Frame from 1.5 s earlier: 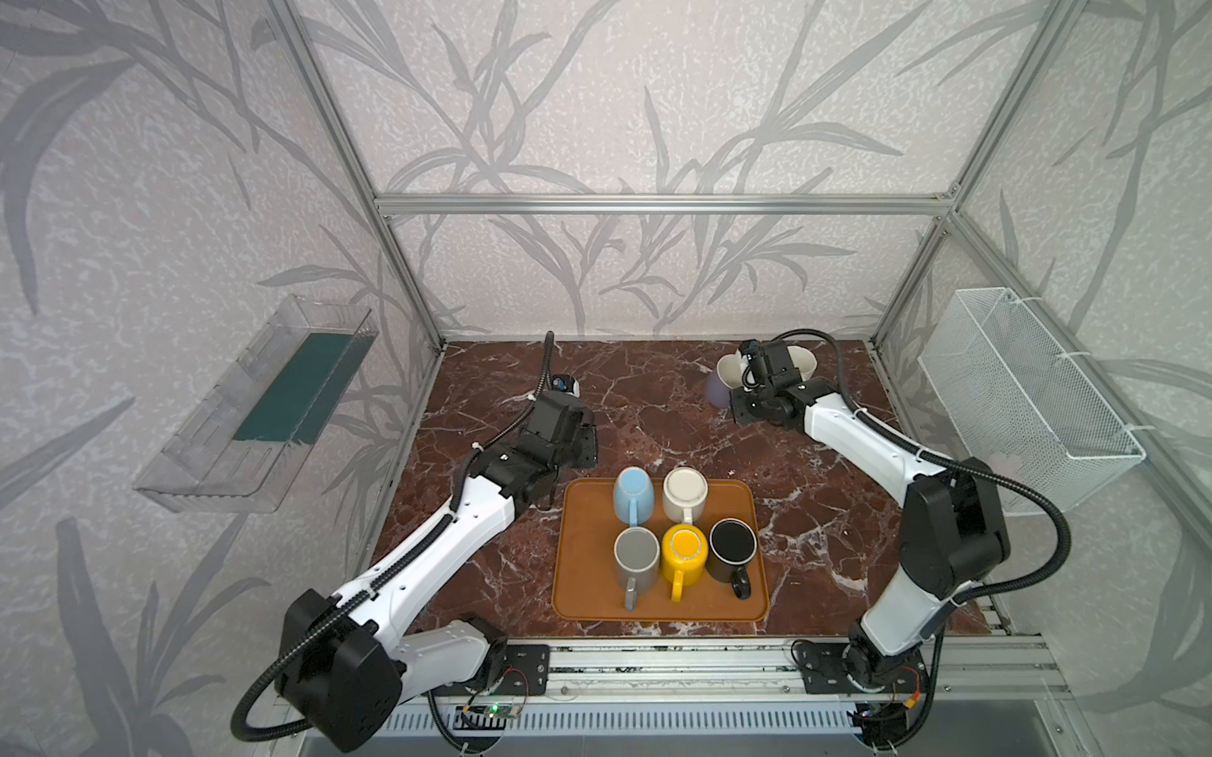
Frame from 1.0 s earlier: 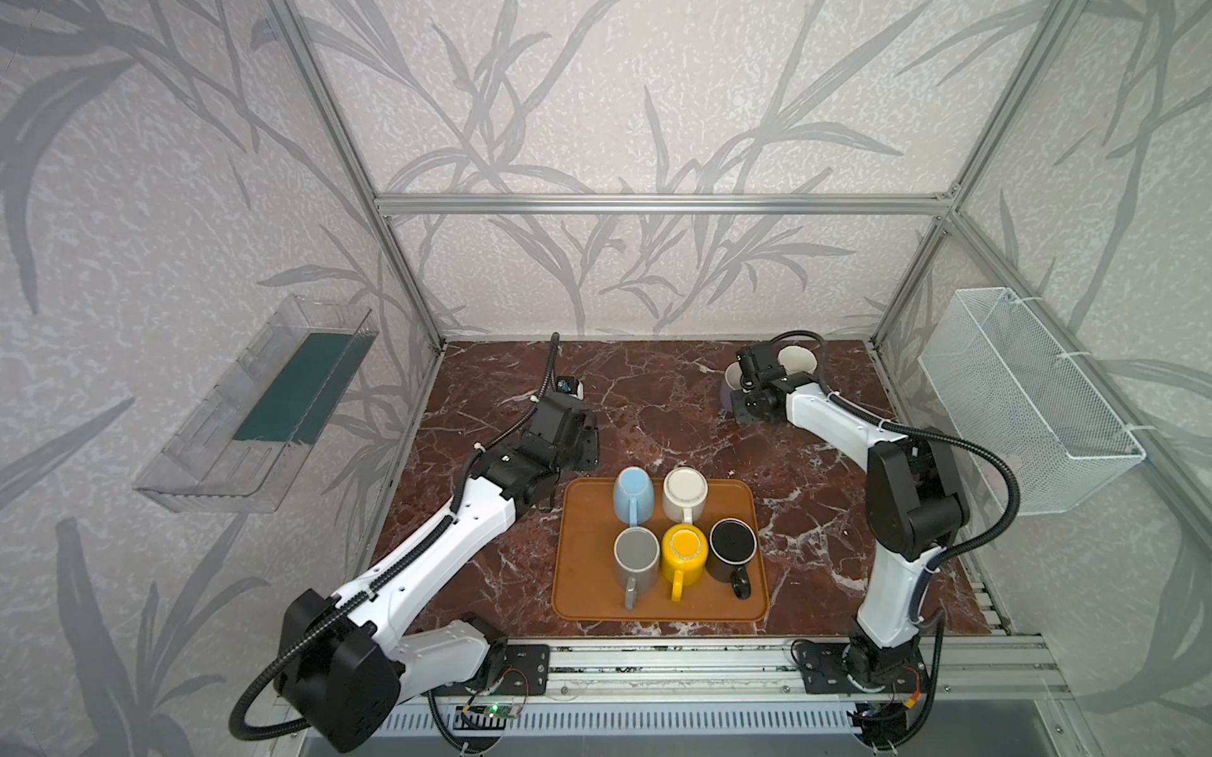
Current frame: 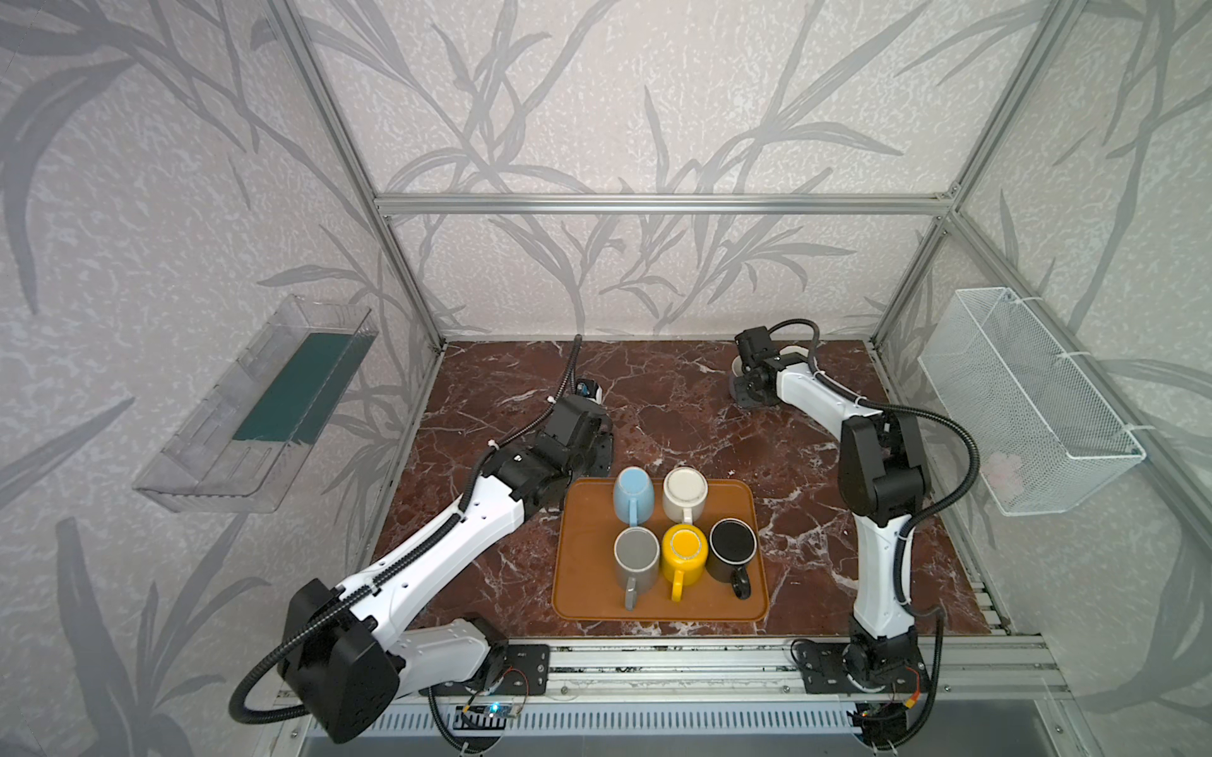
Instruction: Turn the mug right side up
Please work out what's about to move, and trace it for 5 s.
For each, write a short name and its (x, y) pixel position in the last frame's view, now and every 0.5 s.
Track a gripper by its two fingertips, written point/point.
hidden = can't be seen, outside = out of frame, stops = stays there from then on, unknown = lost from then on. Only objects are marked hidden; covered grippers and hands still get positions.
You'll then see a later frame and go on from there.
robot's left gripper: (587, 439)/(610, 443) (588, 439)/(611, 443) (586, 441)/(610, 445) (586, 441)/(610, 445) (584, 443)/(608, 447) (582, 442)/(606, 446) (579, 442)/(604, 447) (577, 443)/(603, 447) (578, 445)/(605, 449) (585, 459)/(610, 463) (598, 487)/(621, 490)
robot's right gripper: (754, 395)/(761, 394) (756, 393)/(763, 392) (755, 392)/(762, 391) (757, 393)/(764, 392) (754, 393)/(764, 392) (751, 393)/(766, 392) (747, 399)/(774, 397) (744, 394)/(776, 392) (741, 414)/(773, 412) (742, 436)/(772, 432) (740, 435)/(770, 430)

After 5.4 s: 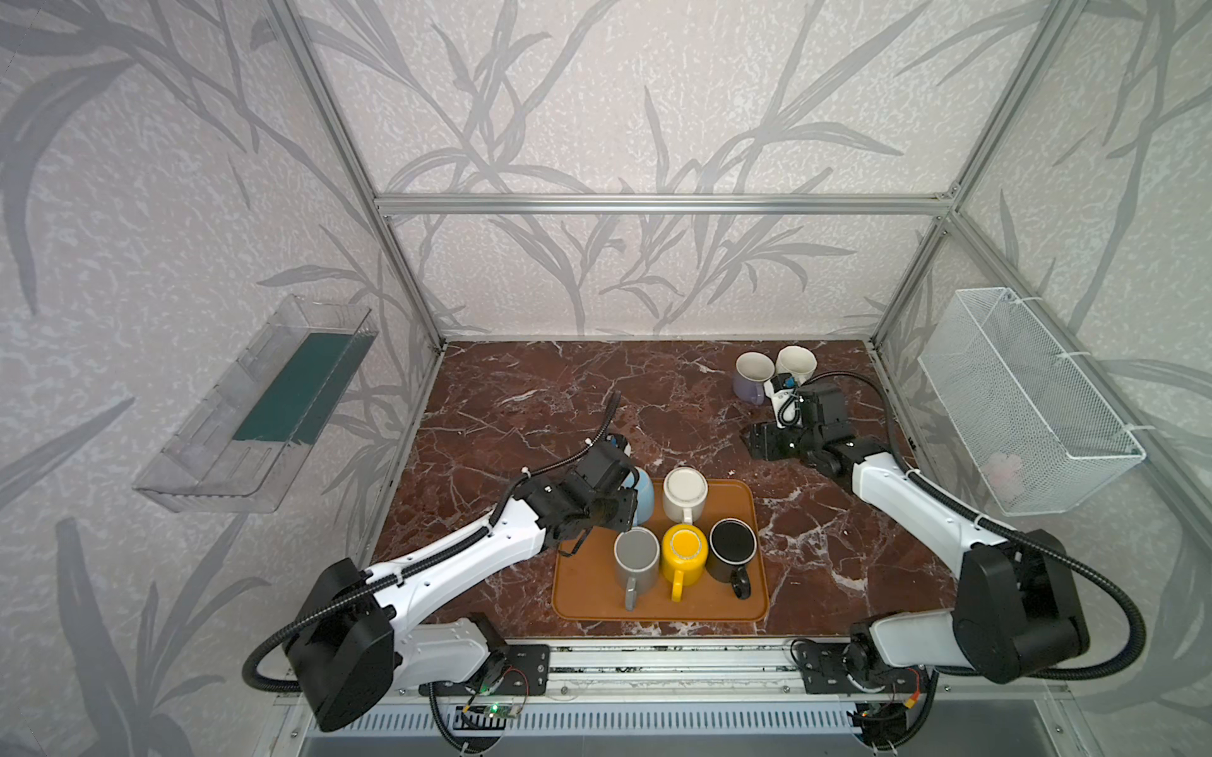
light blue mug: (633, 496) (632, 496) (631, 496) (628, 494) (627, 494) (627, 495) (628, 497) (624, 498) (611, 499) (598, 500) (598, 500)
robot's left gripper: (613, 501)/(636, 506) (620, 503)/(641, 508) (610, 501)/(630, 507) (598, 501)/(618, 506) (599, 502)/(618, 507) (600, 504)/(618, 509) (607, 504)/(622, 508) (611, 507)/(618, 509) (603, 507)/(609, 508) (580, 510)/(585, 511) (580, 510)/(585, 511)

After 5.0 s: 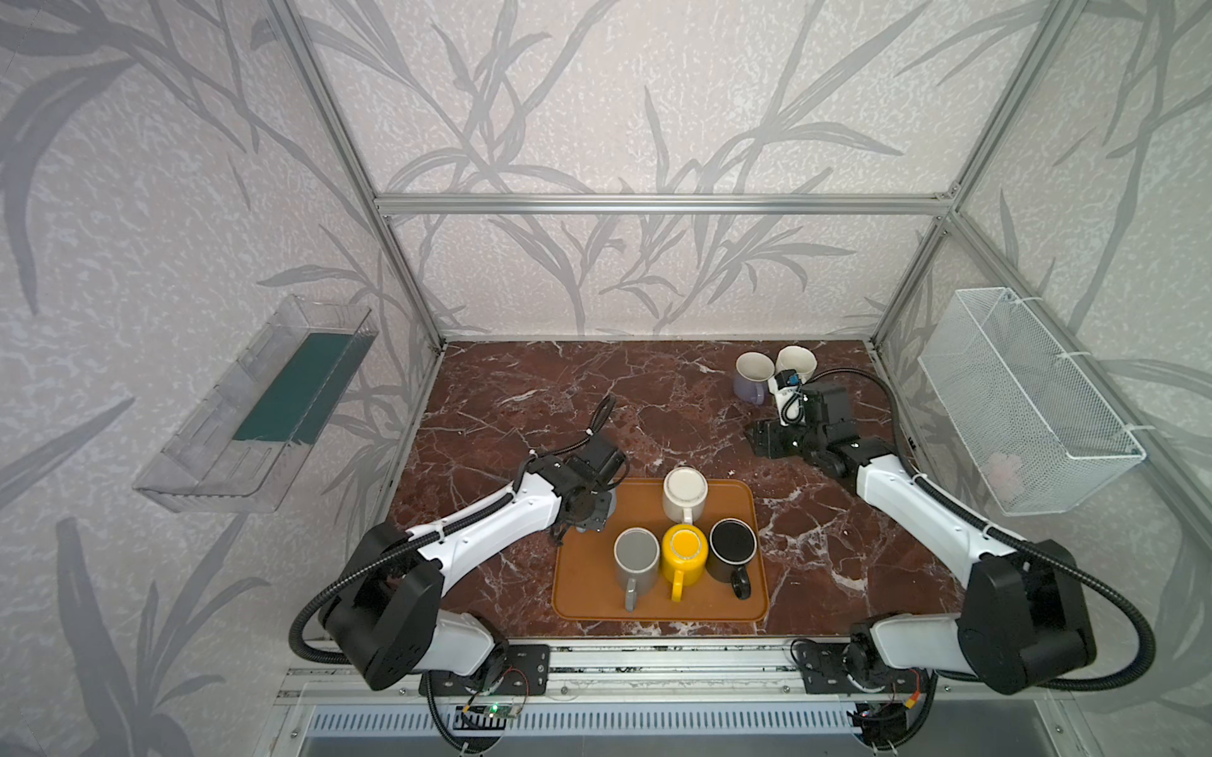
light blue mug: (598, 500) (598, 494) (608, 449) (612, 421) (617, 399) stops
robot's left gripper: (580, 510)/(585, 511) (581, 507)/(586, 508) (592, 468)/(597, 468) (602, 439)/(606, 438) (611, 420)/(614, 420) (616, 421)/(619, 420) (619, 416)/(621, 416) (618, 418)/(620, 418) (618, 418)/(619, 419) (612, 422)/(622, 423) (605, 429)/(621, 429)
robot's right gripper: (744, 430)/(775, 426) (736, 427)/(765, 424) (714, 424)/(739, 420) (681, 435)/(699, 432) (654, 432)/(665, 429) (636, 430)/(639, 429) (635, 415)/(634, 414) stops

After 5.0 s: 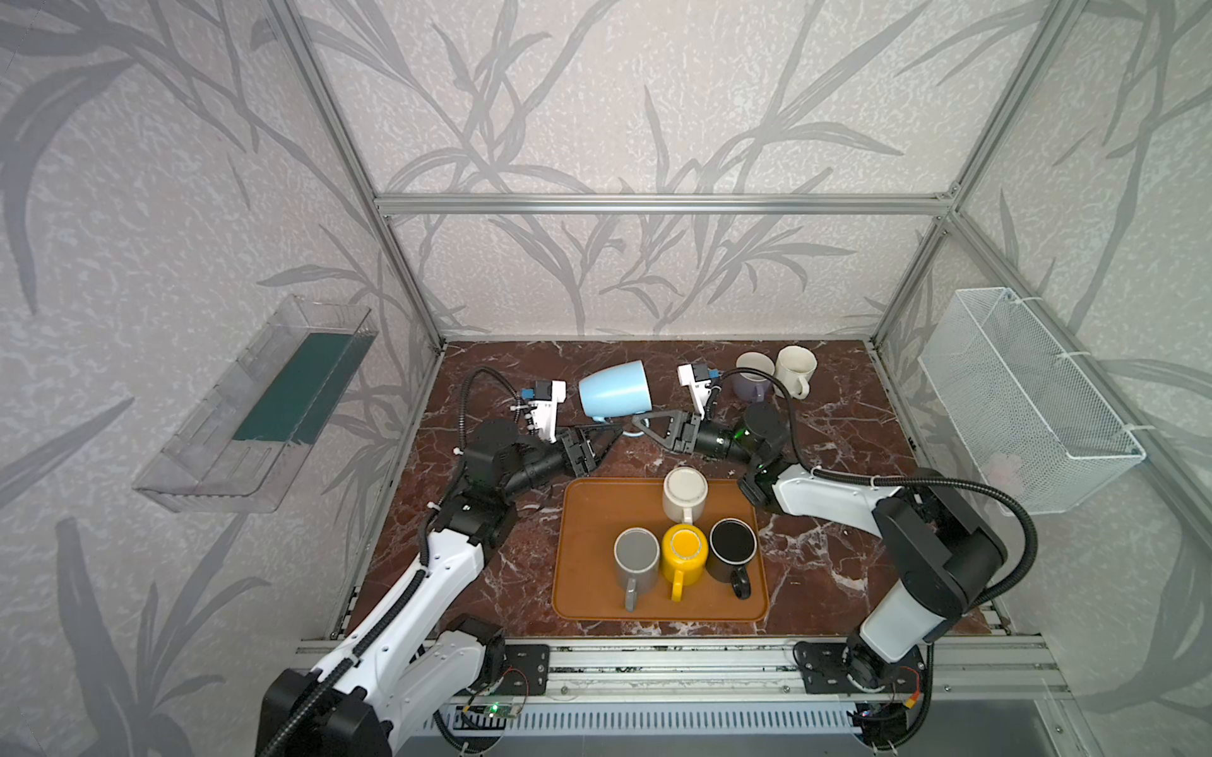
light blue mug: (615, 394) (619, 397) (640, 403) (670, 399) (683, 391) (695, 383) (705, 377) (710, 373) stops
robot's left gripper: (605, 429)/(621, 429) (598, 439)/(617, 438) (602, 442)/(625, 442) (596, 438)/(626, 441) (578, 446)/(609, 450) (576, 448)/(607, 452) (576, 449)/(607, 453) (575, 451)/(605, 455) stops
robot's right gripper: (633, 418)/(633, 418) (635, 421)/(636, 422) (652, 428)/(655, 428) (677, 423)/(683, 422) (697, 410)/(703, 409) (700, 397)/(706, 396) (706, 392)/(713, 391) stops

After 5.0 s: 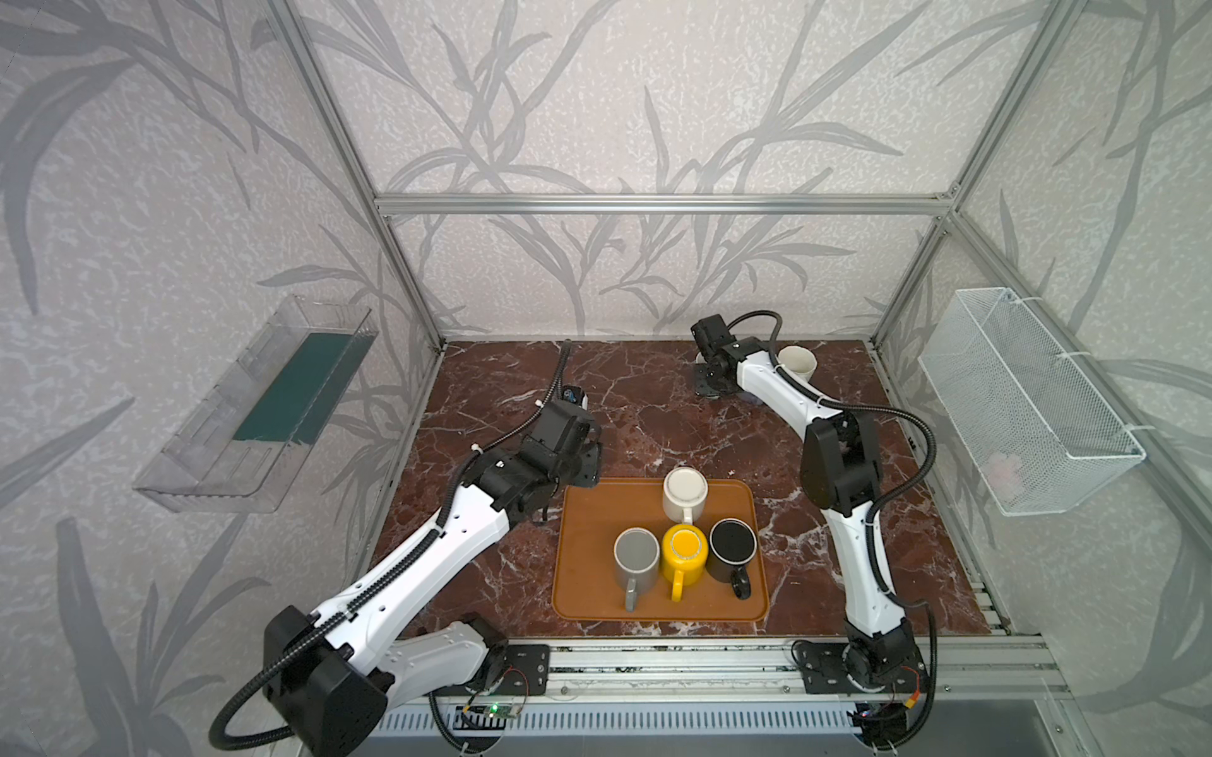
gray mug: (636, 560) (636, 560) (636, 560) (636, 560) hidden hidden hidden hidden (636, 506) stops
robot's left gripper: (567, 449)/(598, 454) (566, 450)/(597, 455) (570, 452)/(601, 457) (573, 482)/(603, 490) (596, 557)/(623, 566) (625, 590)/(651, 597) (632, 575)/(649, 579) (618, 546)/(632, 548) (611, 523)/(625, 525) stops
robot's right gripper: (712, 385)/(718, 385) (709, 384)/(727, 385) (708, 392)/(734, 392) (713, 407)/(740, 407) (727, 397)/(753, 399) (728, 397)/(755, 399) stops

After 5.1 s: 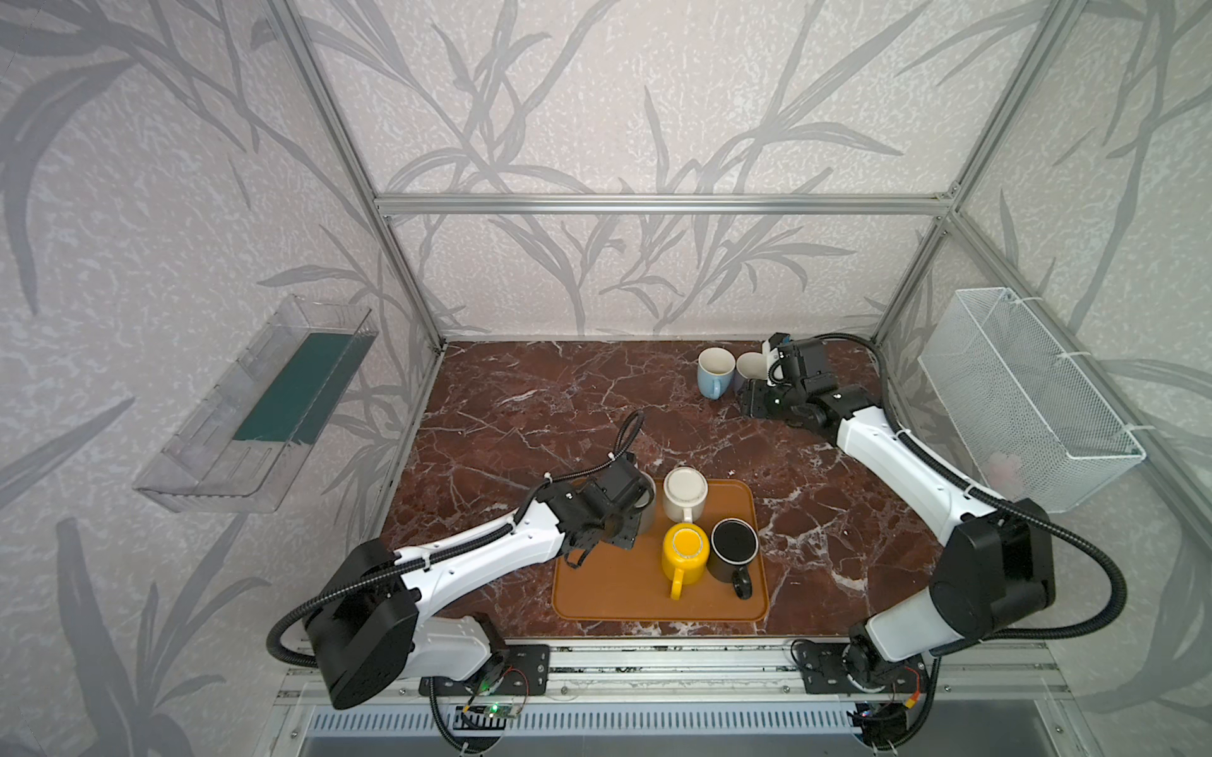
gray mug: (634, 502) (634, 502) (632, 498) (626, 490) (613, 469) (601, 432) (598, 399) (603, 381) (609, 376) stops
robot's left gripper: (616, 518)/(627, 522) (617, 519)/(626, 522) (619, 518)/(625, 519) (615, 512)/(620, 513) (603, 493)/(609, 493) (595, 452)/(600, 451) (594, 419)/(597, 418) (600, 405)/(601, 404) stops
robot's right gripper: (737, 396)/(763, 398) (737, 396)/(763, 398) (737, 396)/(763, 398) (722, 405)/(745, 407) (683, 424)/(703, 423) (664, 428)/(680, 427) (649, 417)/(661, 417) (635, 415)/(644, 415) (624, 414)/(630, 414) (622, 401)/(624, 401) (619, 393)/(618, 395)

